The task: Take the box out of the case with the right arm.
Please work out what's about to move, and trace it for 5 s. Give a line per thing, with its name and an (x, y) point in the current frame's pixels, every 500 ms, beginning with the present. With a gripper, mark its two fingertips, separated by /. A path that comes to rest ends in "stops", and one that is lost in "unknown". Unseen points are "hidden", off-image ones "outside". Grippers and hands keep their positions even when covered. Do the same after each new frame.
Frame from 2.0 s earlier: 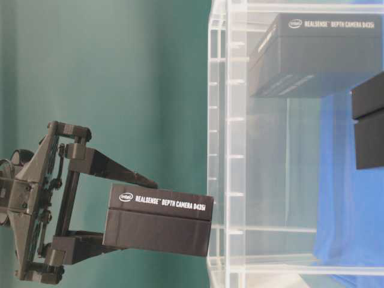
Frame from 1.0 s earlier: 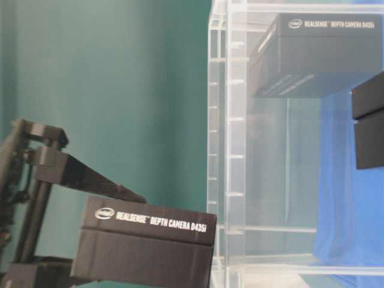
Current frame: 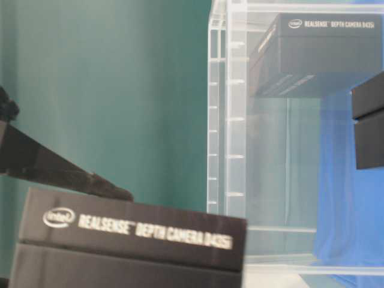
black RealSense camera box: (130, 254) (303, 264) (360, 265) (362, 265) (368, 260) stops
robot's right gripper: outside/(118, 196) outside/(231, 209) outside outside outside outside outside/(258, 199) (232, 246)/(236, 119) (208, 46)/outside outside outside

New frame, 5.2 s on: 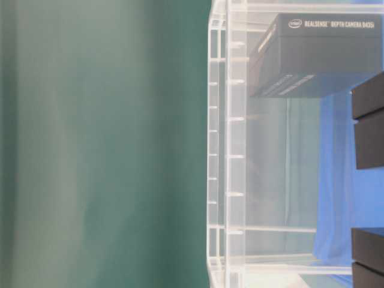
robot's right gripper: outside outside outside outside outside (179, 33)/outside (185, 87)/(191, 22) (184, 93)/(192, 28) (186, 97)/(195, 31) (192, 100)/(200, 35) (194, 101)/(201, 36)

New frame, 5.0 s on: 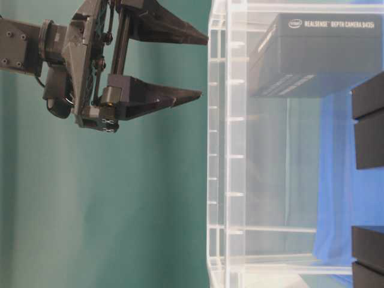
black RealSense camera box: (316, 56) (316, 56) (316, 56) (316, 56) (316, 56) (316, 56) (316, 56) (317, 56) (317, 55) (314, 56) (224, 63)
robot's right gripper: (194, 101)/(201, 36) (194, 101)/(201, 36) (194, 101)/(201, 36) (193, 102)/(201, 36) (206, 103)/(211, 37) (232, 98)/(235, 32) (275, 100)/(276, 34) (276, 102)/(278, 37) (277, 90)/(278, 41) (270, 90)/(270, 40) (185, 97)/(186, 47)

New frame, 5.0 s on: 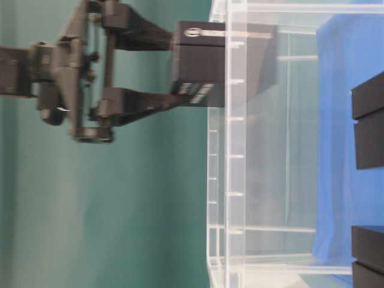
black RealSense camera box: (223, 63) (158, 56) (134, 52) (134, 52) (134, 51) (130, 42) (124, 32) (124, 21) (128, 11) (242, 8) (341, 8)
robot's right gripper: (184, 97)/(185, 47) (117, 90)/(117, 37) (105, 88)/(105, 35) (105, 88)/(105, 35) (105, 88)/(105, 35) (104, 88)/(105, 35) (95, 69)/(93, 9) (70, 31)/outside outside outside outside

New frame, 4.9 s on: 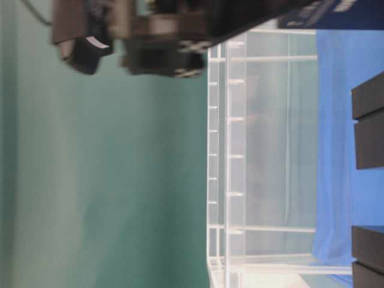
black RealSense camera box: (336, 8) (360, 8) (366, 8) (371, 9) stops

